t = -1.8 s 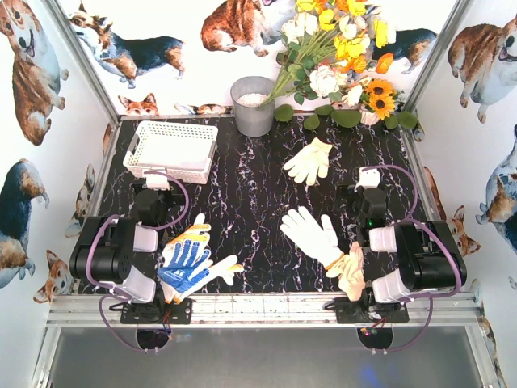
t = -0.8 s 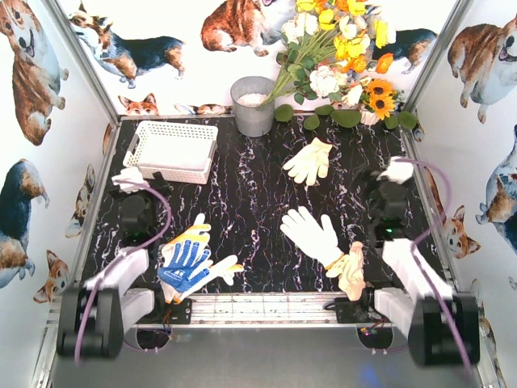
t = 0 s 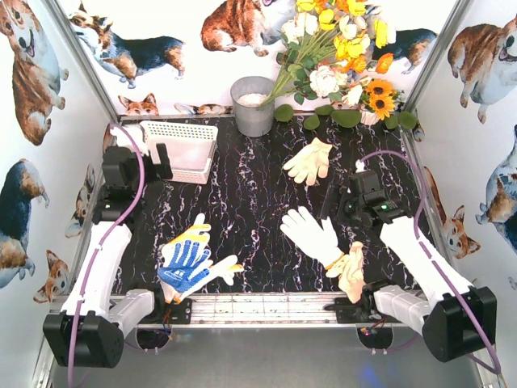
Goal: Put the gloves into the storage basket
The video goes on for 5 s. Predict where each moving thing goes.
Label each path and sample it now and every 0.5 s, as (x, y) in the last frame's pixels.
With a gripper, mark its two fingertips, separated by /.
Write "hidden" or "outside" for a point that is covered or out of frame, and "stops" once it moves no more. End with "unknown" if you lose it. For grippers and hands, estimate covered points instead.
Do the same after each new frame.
white glove with orange cuff: (313, 237) (313, 237) (311, 237) (300, 232) (278, 226) (262, 227) (260, 227) (260, 227) (260, 227) (260, 223) (261, 220)
cream rubber glove: (349, 271) (349, 272) (348, 272) (338, 274) (334, 272) stops
robot's left gripper: (137, 161)/(168, 158) (136, 166)/(166, 163) (138, 168)/(168, 165) (140, 169)/(169, 167) (143, 170)/(172, 168) (158, 173)/(186, 171) (220, 223)/(240, 219) (238, 238)/(248, 235) (244, 237)/(247, 236) (249, 229)/(249, 229) (249, 226)/(249, 226)
robot's right gripper: (318, 215)/(343, 222) (320, 235)/(341, 243) (321, 240)/(338, 247) (311, 249)/(317, 253) (285, 247)/(286, 247) (267, 249)/(268, 249) (277, 232)/(286, 236) (278, 232)/(286, 237) (279, 232)/(283, 234) (278, 224)/(279, 224) (278, 220)/(278, 220)

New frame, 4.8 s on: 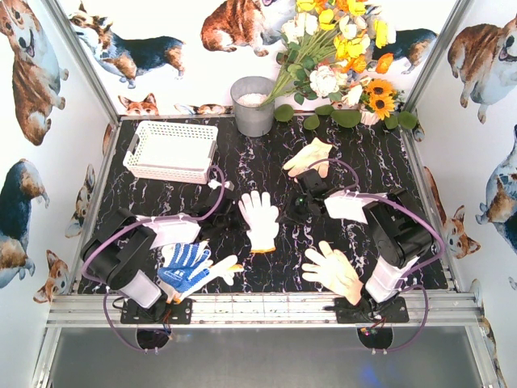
robot's left gripper: (249, 227)/(249, 227) (250, 223)/(250, 223) (237, 218)/(252, 215) (191, 229)/(208, 221) (172, 243)/(178, 239) (181, 245)/(182, 244) (183, 245)/(183, 245) (186, 250)/(189, 248) (184, 256)/(189, 252) (178, 257)/(188, 249) (180, 248)/(187, 242)
robot's right gripper: (277, 220)/(278, 220) (279, 218)/(279, 218) (280, 212)/(287, 216) (295, 199)/(307, 205) (299, 205)/(312, 212) (300, 204)/(313, 211) (298, 206)/(310, 213) (291, 203)/(304, 210) (291, 205)/(303, 211) stops

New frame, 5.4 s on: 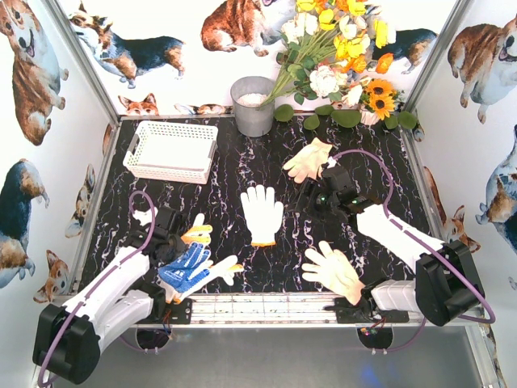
blue dotted glove: (183, 270) (183, 270) (199, 253) (231, 221) (250, 185) (256, 176) (265, 172) (273, 186) (273, 215) (282, 218) (283, 218)
robot's left gripper: (182, 252)/(185, 250) (186, 250)/(186, 250) (213, 224)/(213, 224) (241, 201)/(241, 201) (243, 152)/(243, 152) (251, 143)/(251, 143) (263, 138)/(263, 138) (268, 140)/(268, 140) (252, 183)/(252, 183) (249, 189)/(268, 182) (258, 222)/(267, 221)
robot's right gripper: (288, 208)/(300, 214) (287, 208)/(300, 214) (276, 211)/(290, 215) (260, 216)/(272, 214) (275, 207)/(291, 202) (263, 203)/(278, 203) (260, 200)/(273, 200) (274, 190)/(274, 190) (277, 223)/(277, 223) (289, 216)/(310, 217) (293, 236)/(309, 241)

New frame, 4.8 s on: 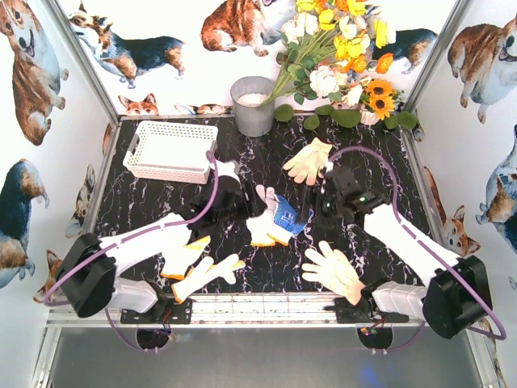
blue dotted glove: (284, 218) (281, 217) (282, 216) (283, 215) (284, 215) (284, 215) (284, 215) (282, 209) (272, 195) (260, 175) (253, 154)
robot's left gripper: (253, 208)/(266, 205) (265, 232)/(271, 231) (269, 234)/(274, 234) (281, 232)/(281, 231) (280, 231)/(280, 231) (278, 234)/(281, 233) (280, 235)/(282, 235) (282, 231)/(282, 231) (277, 191)/(277, 191) (261, 160)/(261, 160) (254, 139)/(254, 139)
robot's right gripper: (295, 222)/(315, 225) (285, 238)/(295, 243) (283, 238)/(291, 242) (285, 237)/(294, 241) (287, 234)/(298, 239) (288, 238)/(297, 242) (288, 238)/(294, 241) (293, 237)/(293, 237) (288, 197)/(288, 197) (277, 163)/(277, 163) (268, 142)/(268, 142)

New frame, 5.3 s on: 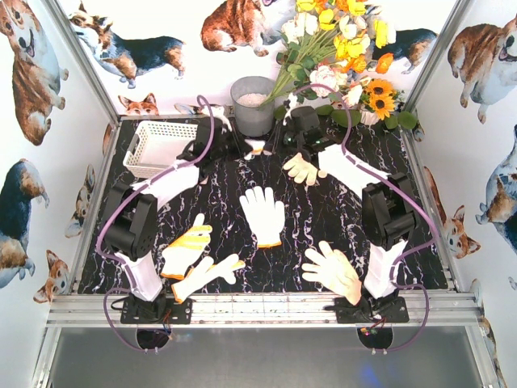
blue dotted glove: (256, 148) (254, 163) (258, 174) (259, 183) (261, 191) (262, 200) (262, 208) (263, 211) stops
robot's left gripper: (252, 148)/(252, 148) (253, 178)/(253, 178) (259, 191)/(259, 191) (260, 199)/(260, 199) (261, 210)/(261, 210) (263, 223)/(263, 223) (265, 233)/(265, 233) (263, 240)/(263, 240) (259, 243)/(264, 241) (256, 241)/(261, 240) (258, 242)/(258, 241)
robot's right gripper: (265, 147)/(265, 147) (264, 175)/(264, 175) (269, 191)/(269, 191) (269, 198)/(269, 198) (271, 208)/(271, 208) (274, 219)/(274, 219) (275, 228)/(275, 228) (276, 235)/(276, 235) (275, 237)/(275, 237) stops

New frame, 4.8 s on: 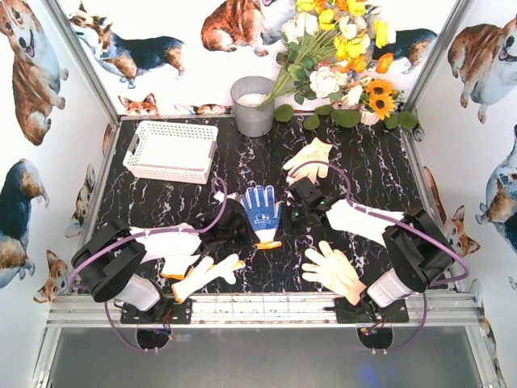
robot's left gripper: (257, 242)/(259, 241) (258, 242)/(258, 241) (255, 242)/(260, 240) (255, 218)/(263, 217) (267, 224)/(270, 224) (267, 230)/(270, 230) (263, 229)/(271, 227) (254, 224)/(267, 221) (255, 240)/(261, 238) (258, 242)/(260, 241) (260, 242)/(261, 242)
robot's right gripper: (275, 239)/(275, 239) (277, 240)/(277, 240) (277, 242)/(280, 243) (279, 229)/(290, 231) (281, 223)/(288, 226) (280, 223)/(283, 224) (280, 219)/(286, 221) (281, 223)/(291, 226) (276, 235)/(285, 238) (276, 238)/(282, 241) (273, 240)/(278, 242)

